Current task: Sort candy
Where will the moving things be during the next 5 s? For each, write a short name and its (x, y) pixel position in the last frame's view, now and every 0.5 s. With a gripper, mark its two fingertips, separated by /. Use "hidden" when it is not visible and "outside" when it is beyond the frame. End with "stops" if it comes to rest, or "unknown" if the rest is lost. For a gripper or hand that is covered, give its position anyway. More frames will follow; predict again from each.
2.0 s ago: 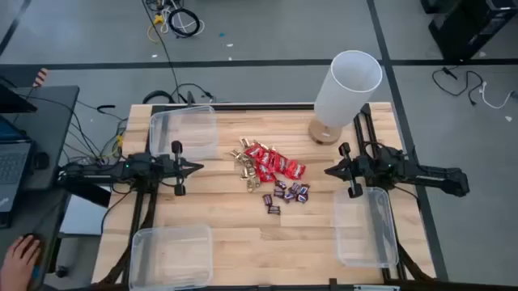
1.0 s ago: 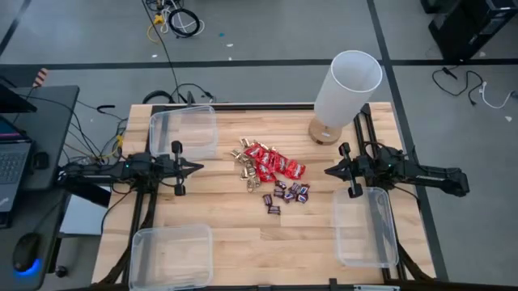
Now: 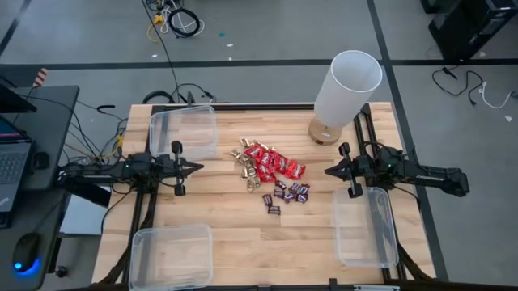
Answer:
robot's left gripper: (204, 167)/(204, 167) (204, 167)/(204, 167) (204, 167)/(204, 167) (194, 159)/(194, 160) (182, 151)/(182, 151) (179, 144)/(179, 145) (205, 144)/(205, 144) (212, 143)/(212, 144) (213, 160)/(213, 160) (219, 162)/(219, 162) (208, 153)/(208, 153)
robot's right gripper: (325, 173)/(325, 172) (325, 173)/(325, 172) (325, 173)/(325, 172) (325, 173)/(325, 172) (328, 167)/(328, 167) (327, 150)/(327, 149) (322, 150)/(322, 149) (332, 158)/(331, 158) (339, 174)/(338, 173) (341, 171)/(341, 170) (333, 152)/(333, 151)

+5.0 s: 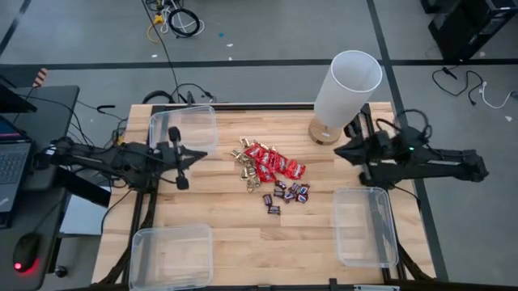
robot's right gripper: (333, 152)/(333, 151) (297, 168)/(297, 168) (282, 158)/(282, 158) (273, 153)/(273, 153) (267, 172)/(267, 172) (279, 186)/(279, 186) (284, 189)/(284, 189) (280, 191)/(280, 188) (278, 195)/(278, 188) stops

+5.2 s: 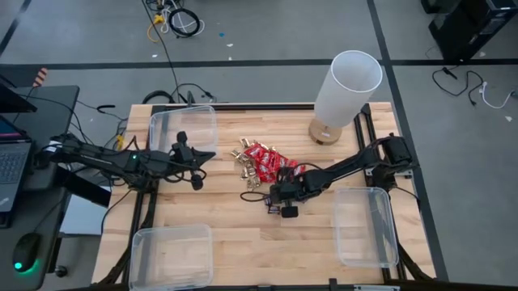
small brown wrapped candy bar: hidden (266, 174) (260, 171) (253, 167) (251, 164) (250, 163) (250, 161) (245, 156) (220, 139) hidden hidden
robot's left gripper: (216, 154)/(216, 155) (228, 164)/(228, 165) (240, 170)/(240, 175) (242, 160)/(243, 168) (247, 157)/(248, 165) (250, 158)/(250, 167) (250, 160)/(250, 162) (245, 157)/(245, 158) (217, 137)/(218, 138) (198, 135)/(199, 136) (185, 140)/(186, 140)
robot's right gripper: (278, 194)/(278, 193) (270, 176)/(270, 175) (255, 168)/(255, 167) (251, 165)/(251, 164) (249, 161)/(249, 161) (249, 161)/(249, 161) (250, 161)/(251, 158) (258, 156)/(260, 150) (268, 151)/(271, 144) stops

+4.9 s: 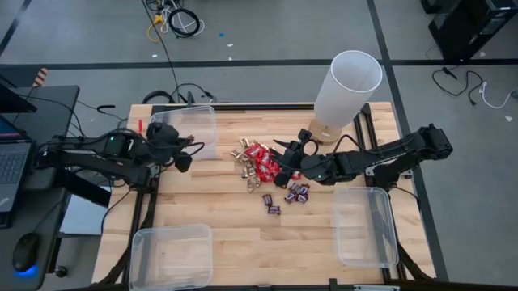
robot's left gripper: (188, 140)/(189, 141) (168, 137)/(169, 137) (164, 138)/(165, 138) (162, 137)/(166, 139) (200, 134)/(203, 138) (217, 141)/(219, 146) (219, 140)/(221, 145) (220, 146)/(222, 151) (221, 152)/(222, 157) stops
robot's right gripper: (270, 148)/(274, 142) (270, 148)/(274, 142) (270, 148)/(274, 142) (270, 148)/(274, 142) (269, 162)/(271, 155) (276, 190)/(276, 183) (275, 208)/(275, 198) (277, 216)/(276, 206) (276, 214)/(275, 205) (277, 211)/(276, 208) (277, 208)/(277, 208)

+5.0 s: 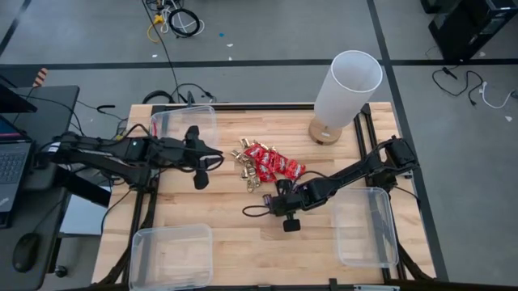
small brown wrapped candy bar: hidden hidden (255, 156) (254, 156) (253, 157) (252, 157) (251, 154) (248, 157) (248, 169) (250, 177) (250, 175)
robot's left gripper: (223, 154)/(224, 159) (236, 159)/(236, 164) (247, 160)/(248, 165) (247, 155)/(249, 161) (249, 155)/(251, 161) (251, 156)/(252, 161) (249, 155)/(250, 157) (245, 158)/(245, 160) (244, 173)/(243, 175) stops
robot's right gripper: (277, 208)/(277, 208) (272, 174)/(272, 174) (259, 156)/(259, 156) (256, 156)/(256, 156) (255, 157)/(255, 157) (255, 157)/(255, 157) (258, 155)/(259, 153) (258, 161)/(261, 155) (260, 180)/(261, 171) (255, 183)/(255, 175) (254, 173)/(254, 170)

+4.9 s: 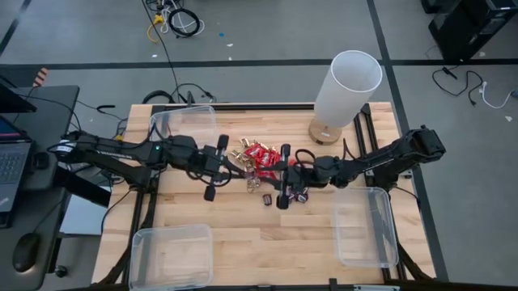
small brown wrapped candy bar: (250, 175) (250, 172) (249, 171) (249, 170) (244, 161) (235, 146) hidden hidden hidden hidden hidden
robot's left gripper: (247, 174)/(246, 176) (247, 171)/(247, 173) (246, 170)/(246, 172) (246, 168)/(246, 170) (246, 165)/(246, 167) (211, 134)/(212, 135) (173, 127)/(174, 129) (166, 140)/(168, 142) (166, 143)/(169, 146) (167, 140)/(172, 145) (181, 120)/(186, 125)
robot's right gripper: (254, 176)/(254, 170) (254, 171)/(254, 171) (260, 161)/(260, 161) (254, 167)/(254, 167) (256, 171)/(256, 171) (261, 160)/(261, 160) (262, 160)/(262, 160) (263, 162)/(263, 162) (263, 162)/(263, 162) (263, 162)/(263, 162) (261, 176)/(261, 176)

